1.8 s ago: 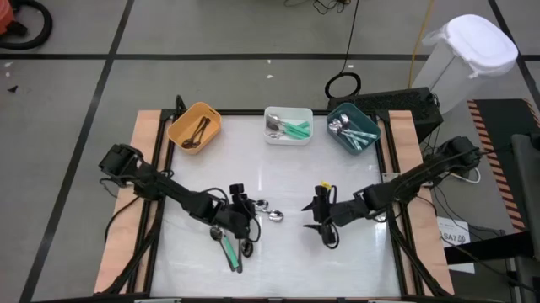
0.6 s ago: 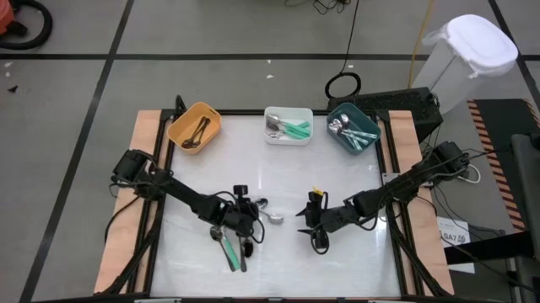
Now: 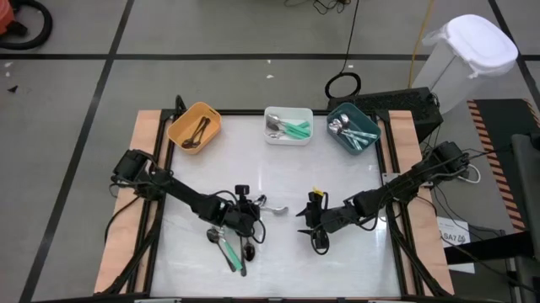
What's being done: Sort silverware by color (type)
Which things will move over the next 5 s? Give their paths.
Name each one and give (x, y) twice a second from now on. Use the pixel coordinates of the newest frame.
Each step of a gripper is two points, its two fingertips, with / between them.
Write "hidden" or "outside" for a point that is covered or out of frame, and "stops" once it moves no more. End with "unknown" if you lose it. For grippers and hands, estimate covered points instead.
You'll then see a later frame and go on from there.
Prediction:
silver spoon with pale blue handle: (266, 209) (272, 202) (273, 196) (282, 204) (290, 220) (295, 226) (299, 223) (314, 209) (314, 203) (305, 202) (302, 200)
robot's left gripper: (258, 206)/(258, 207) (263, 201)/(263, 202) (256, 185)/(256, 186) (279, 205)/(279, 207) (293, 220)/(293, 221) (299, 224)/(299, 225) (302, 224)/(302, 227) (302, 211)/(303, 223) (298, 202)/(301, 213) (297, 193)/(302, 204) (300, 188)/(306, 199)
robot's right gripper: (297, 230)/(296, 216) (298, 230)/(296, 216) (307, 235)/(305, 222) (298, 237)/(296, 223) (294, 233)/(292, 217) (293, 230)/(291, 216) (293, 229)/(293, 227) (304, 212)/(305, 211) (309, 197)/(310, 196) (298, 199)/(299, 197) (298, 196)/(299, 194)

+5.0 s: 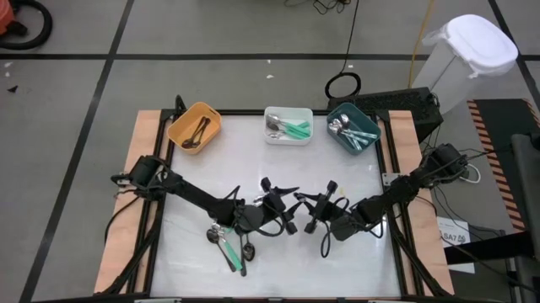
silver spoon with pale blue handle: (302, 200) (302, 200) (305, 226) (307, 238) (309, 240) (318, 217) (331, 179) (345, 141) (349, 125) (348, 123) (347, 120)
robot's left gripper: (300, 188)/(306, 199) (302, 194)/(303, 195) (311, 218)/(311, 219) (311, 241)/(310, 242) (310, 245)/(309, 246) (309, 234)/(308, 240) (290, 209)/(288, 221) (290, 183)/(288, 194) (283, 166)/(283, 177) stops
robot's right gripper: (298, 196)/(299, 194) (298, 196)/(299, 194) (302, 223)/(302, 213) (307, 247)/(303, 237) (307, 244)/(305, 239) (312, 236)/(311, 233) (320, 193)/(320, 190) (330, 145)/(332, 143) (348, 135)/(350, 133) (359, 140)/(361, 139) (357, 140)/(360, 138)

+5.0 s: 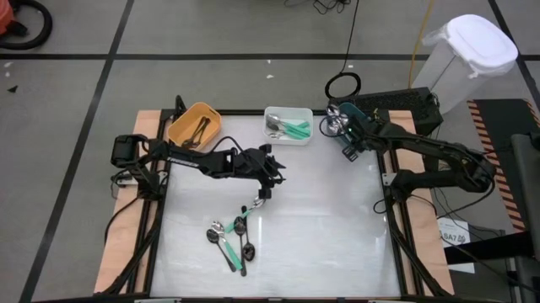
robot's left gripper: (285, 168)/(285, 179) (286, 168)/(286, 178) (286, 170)/(286, 181) (286, 170)/(286, 181) (286, 172)/(286, 183) (287, 176)/(286, 187) (287, 176)/(286, 187) (287, 176)/(286, 187) (285, 176)/(285, 187) (269, 172)/(271, 182) (262, 189)/(266, 199)
robot's right gripper: (357, 140)/(360, 138) (370, 140)/(373, 138) (376, 143)/(378, 140) (378, 134)/(381, 128) (379, 138)/(382, 133) (382, 137)/(382, 137) (380, 135)/(380, 135) (374, 131)/(374, 131) (359, 138)/(359, 138) (336, 168)/(336, 168) (322, 189)/(322, 189)

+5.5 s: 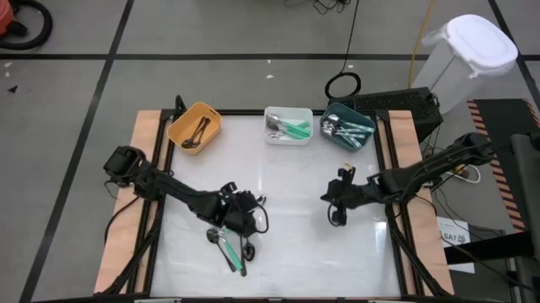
large black spoon: (241, 247) (241, 247) (241, 247) (241, 247) (241, 247) (241, 246) (240, 245) (244, 239) (247, 225) (244, 202) (233, 167)
large black spoon: (246, 234) (246, 234) (246, 234) (246, 234) (246, 234) (247, 234) (250, 234) (261, 236) stops
robot's left gripper: (250, 200)/(254, 210) (242, 218)/(247, 228) (239, 238)/(244, 249) (242, 241)/(249, 249) (238, 237)/(246, 244) (239, 239)/(247, 245) (242, 237)/(245, 240) (247, 234)/(247, 235) (252, 225)/(252, 226) (248, 203)/(248, 203) (238, 170)/(238, 170)
robot's right gripper: (321, 198)/(321, 198) (309, 218)/(309, 218) (302, 235)/(302, 235) (303, 241)/(303, 241) (305, 243)/(305, 243) (305, 243)/(305, 243) (306, 243)/(306, 243) (306, 244)/(306, 244) (306, 244)/(306, 244) (306, 243)/(306, 243) (306, 237)/(306, 237)

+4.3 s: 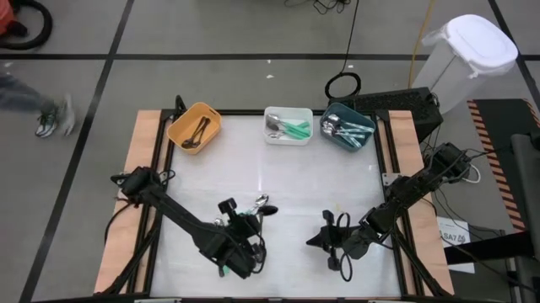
large black spoon: (249, 216) (238, 181) (226, 146) (207, 130) (195, 122) (195, 125) (198, 129) stops
robot's left gripper: (253, 215)/(253, 215) (242, 183)/(242, 183) (229, 145)/(229, 145) (211, 127)/(211, 127) (196, 119)/(196, 119) (194, 120)/(194, 120) (197, 127)/(197, 127) (203, 125)/(203, 125) (201, 122)/(203, 125) (200, 125)/(209, 133) (227, 151)/(235, 159)
robot's right gripper: (306, 244)/(306, 244) (306, 240)/(306, 240) (308, 229)/(308, 229) (307, 209)/(307, 209) (306, 194)/(306, 194) stops

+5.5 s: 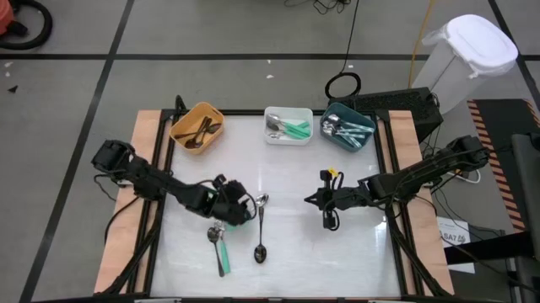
silver spoon with green handle: (248, 213) (248, 213) (248, 213) (251, 208) (261, 199) (272, 190) (280, 187) (287, 194) (291, 199) (293, 199) (313, 181)
robot's left gripper: (243, 187)/(250, 197) (246, 201)/(252, 211) (244, 202)/(250, 212) (245, 203)/(251, 212) (250, 203)/(251, 205) (266, 186)/(267, 188) (284, 187)/(285, 190) (293, 192)/(294, 195) (297, 198)/(297, 201) (298, 196)/(299, 202) (293, 180)/(297, 192)
robot's right gripper: (304, 199)/(304, 199) (302, 209)/(302, 209) (301, 215)/(301, 215) (299, 217)/(299, 217) (299, 217)/(299, 217) (288, 210)/(288, 210) (281, 204)/(281, 199) (279, 206)/(279, 194) (280, 212)/(278, 202) (280, 205)/(280, 200) (298, 185)/(299, 180)

